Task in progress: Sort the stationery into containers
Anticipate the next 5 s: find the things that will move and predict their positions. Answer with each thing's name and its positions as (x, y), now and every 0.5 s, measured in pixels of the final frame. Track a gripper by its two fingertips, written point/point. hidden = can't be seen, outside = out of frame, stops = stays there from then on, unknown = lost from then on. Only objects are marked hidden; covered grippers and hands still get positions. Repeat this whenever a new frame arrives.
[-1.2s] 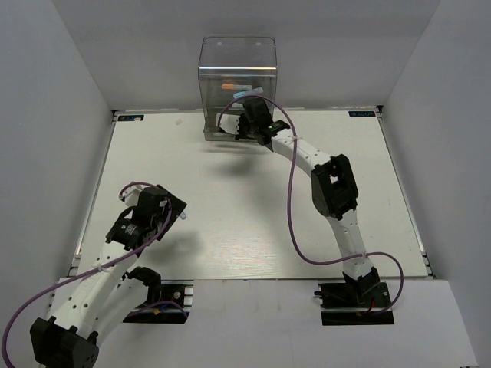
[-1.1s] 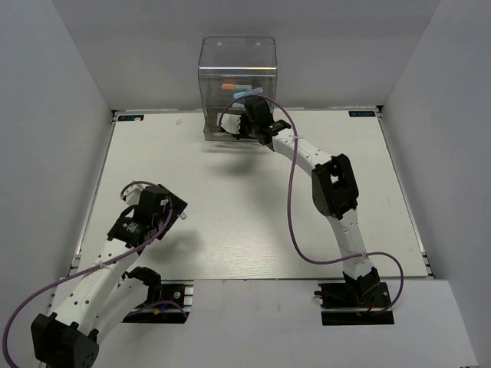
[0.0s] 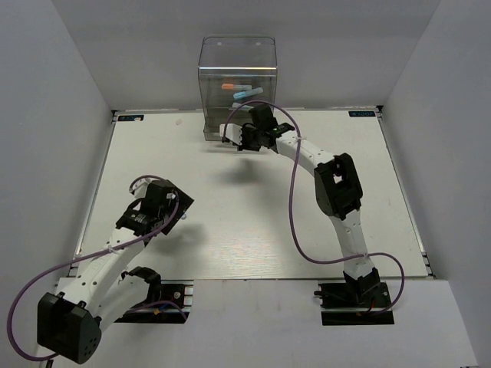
clear bottom drawer: (239, 116) (239, 116) (239, 116) (239, 116) (239, 116) (240, 115) (240, 114) (240, 114) (240, 127) (239, 135) (239, 136)
clear drawer with pens: (239, 120) (239, 114) (239, 110) stops
robot's left gripper: (175, 219)/(191, 200) (183, 213)/(199, 195) (191, 202)/(206, 185) (211, 173)/(217, 166) (231, 152)/(234, 143) (234, 132)/(236, 124) (237, 128)/(238, 126) (237, 127)/(237, 127) (236, 144)/(236, 144) (237, 152)/(239, 140) (233, 165)/(238, 151)
robot's right gripper: (242, 144)/(242, 144) (247, 131)/(247, 131) (250, 124)/(250, 124) (256, 138)/(256, 138) (280, 150)/(280, 150) (289, 158)/(290, 158) (291, 158)/(291, 157) (290, 158)/(290, 158) (288, 159)/(289, 158) (280, 168)/(291, 151) (278, 173)/(288, 155)

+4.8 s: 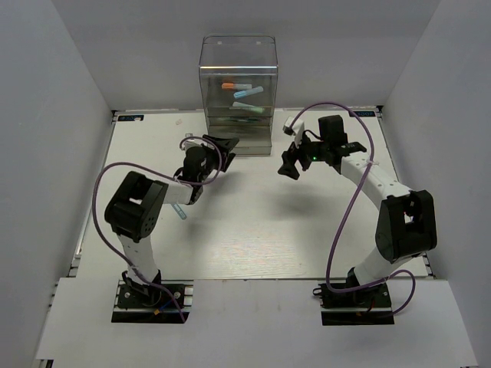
blue highlighter: (176, 205) (176, 205) (176, 205) (176, 205) (176, 205) (176, 205) (176, 205) (177, 204) (199, 167) (222, 132) (239, 131)
robot's left gripper: (234, 153)/(238, 140) (229, 173)/(238, 161) (194, 177)/(212, 164) (176, 208)/(194, 194) (177, 203)/(194, 192) (168, 206)/(183, 196) (170, 210)/(180, 205) (176, 207)/(179, 205) (202, 163)/(205, 161) (226, 133)/(227, 129) (236, 133)/(238, 123)
robot's right gripper: (278, 171)/(288, 153) (274, 176)/(282, 156) (267, 162)/(276, 148) (260, 170)/(264, 162) (262, 180)/(267, 172) (262, 182)/(268, 173) (264, 184)/(269, 175) (264, 183)/(270, 174) (273, 173)/(274, 172) (284, 169)/(284, 169) (288, 168)/(289, 167)

